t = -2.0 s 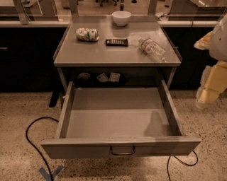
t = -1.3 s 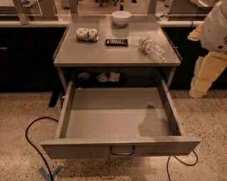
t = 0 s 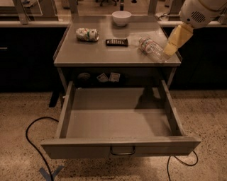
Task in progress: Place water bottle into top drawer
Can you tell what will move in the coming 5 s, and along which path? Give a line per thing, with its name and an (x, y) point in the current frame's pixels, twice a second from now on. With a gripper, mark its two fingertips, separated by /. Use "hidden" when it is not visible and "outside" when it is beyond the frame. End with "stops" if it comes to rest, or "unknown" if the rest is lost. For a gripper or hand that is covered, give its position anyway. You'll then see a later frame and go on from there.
robot gripper: (164, 58)/(164, 51) (161, 57)/(162, 50) (159, 56)/(160, 49) (155, 53)/(157, 46) (152, 50)/(153, 44) (149, 48)/(151, 42) (147, 49)/(149, 43) (144, 50)/(146, 44) (143, 55)/(145, 47) (143, 58)/(145, 51) (141, 59)/(143, 51)

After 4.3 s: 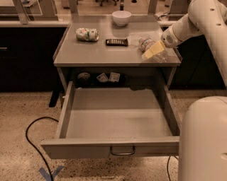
clear plastic water bottle: (153, 50) (153, 50) (153, 50) (152, 50) (150, 51) (148, 51) (145, 56) (142, 63) (139, 67) (138, 76) (136, 89)
robot gripper: (143, 58)/(146, 51) (141, 59)/(144, 51) (139, 59)/(142, 51) (138, 59)/(141, 52) (139, 58)/(142, 52) (139, 58)/(142, 52) (137, 62)/(140, 57) (134, 68)/(136, 63) (130, 72)/(133, 67) (129, 81)/(132, 76) (128, 95)/(130, 90)

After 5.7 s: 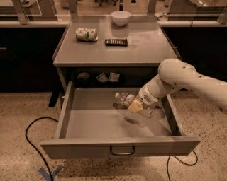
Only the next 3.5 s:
clear plastic water bottle: (136, 105) (134, 106) (132, 107) (130, 111) (129, 111) (128, 112) stops
robot gripper: (129, 111)/(131, 105) (127, 112)/(129, 106) (125, 113)/(127, 108) (123, 116)/(126, 110) (123, 116)/(125, 111) (122, 117)/(125, 110) (119, 120)/(124, 110) (117, 124)/(124, 109)

